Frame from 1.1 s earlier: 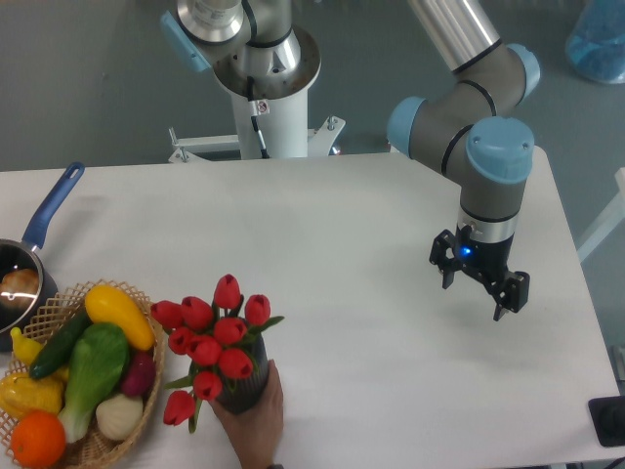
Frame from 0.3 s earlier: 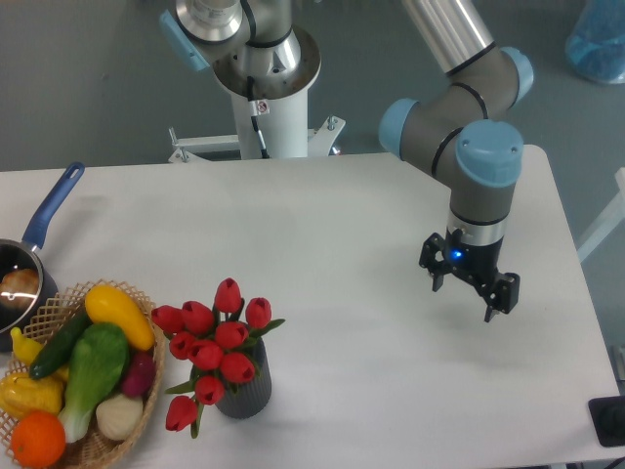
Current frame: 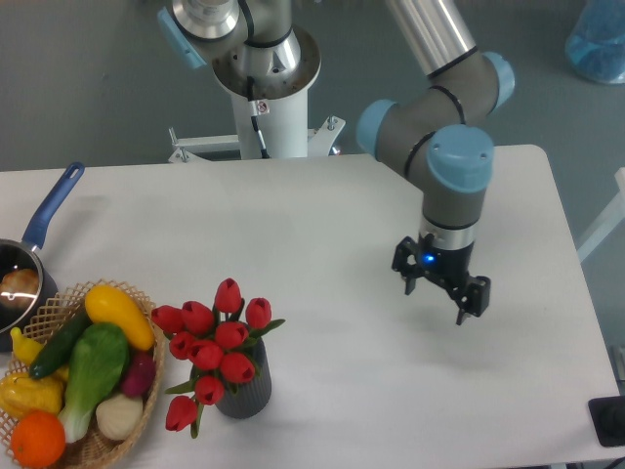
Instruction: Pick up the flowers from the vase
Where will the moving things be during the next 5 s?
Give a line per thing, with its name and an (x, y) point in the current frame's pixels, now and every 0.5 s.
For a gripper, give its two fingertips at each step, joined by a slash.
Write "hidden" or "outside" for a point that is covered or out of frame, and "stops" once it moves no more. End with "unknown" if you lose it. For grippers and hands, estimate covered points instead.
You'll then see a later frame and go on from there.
red tulip bouquet: (216, 354) (216, 354) (216, 354) (216, 354) (214, 353) (209, 358) (209, 348) (217, 324) (231, 292) (286, 261) (386, 252)
gripper: (458, 318)/(412, 290) (411, 335)/(360, 306) (343, 348)/(294, 309) (290, 354)/(245, 309) (264, 362)/(222, 314) (228, 349)/(224, 345) (232, 342)/(232, 342) (235, 313)/(235, 313) (238, 291)/(238, 291) (271, 255)/(271, 255) (406, 263)/(406, 263)

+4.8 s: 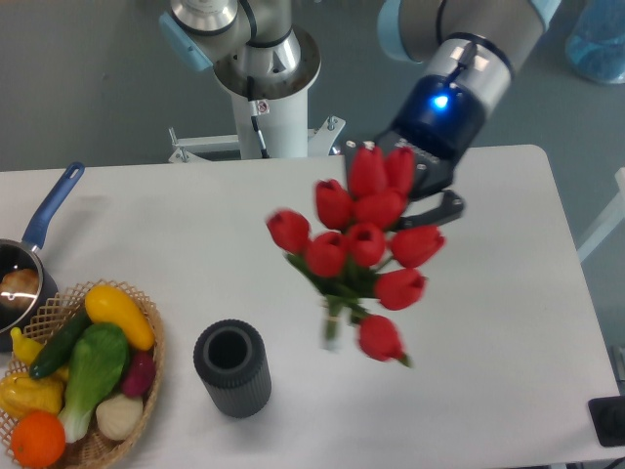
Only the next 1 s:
red tulip bouquet: (359, 250) (439, 257) (470, 271)
gripper: (342, 248)/(342, 248) (467, 261)/(467, 261) (474, 250)/(474, 250)

